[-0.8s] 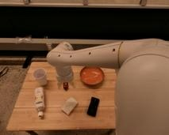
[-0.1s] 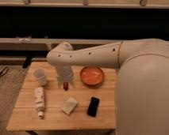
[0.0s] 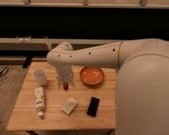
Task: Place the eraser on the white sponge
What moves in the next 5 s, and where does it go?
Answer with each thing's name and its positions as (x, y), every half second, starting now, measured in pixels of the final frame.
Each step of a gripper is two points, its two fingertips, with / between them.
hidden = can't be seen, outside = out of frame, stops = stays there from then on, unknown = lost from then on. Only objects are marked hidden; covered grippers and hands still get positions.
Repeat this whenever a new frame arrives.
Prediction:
robot's right gripper: (59, 90)/(75, 88) (59, 90)/(75, 88) (59, 90)/(75, 88) (59, 90)/(75, 88) (59, 89)/(75, 88) (70, 89)/(85, 89) (83, 93)/(98, 96) (86, 96)/(100, 101) (87, 98)/(100, 103) (87, 100)/(100, 106) (90, 102)/(99, 106)

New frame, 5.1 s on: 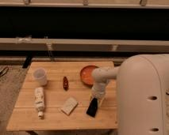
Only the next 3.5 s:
black eraser: (93, 107) (92, 107) (81, 102) (74, 99) (71, 101) (70, 102) (70, 103) (69, 103)
robot's right gripper: (91, 103)/(99, 106) (93, 104)/(94, 104) (81, 99)/(82, 99) (73, 96)/(74, 96) (70, 98)/(71, 98) (65, 101)/(72, 101) (60, 102)/(77, 100) (58, 101)/(76, 99)

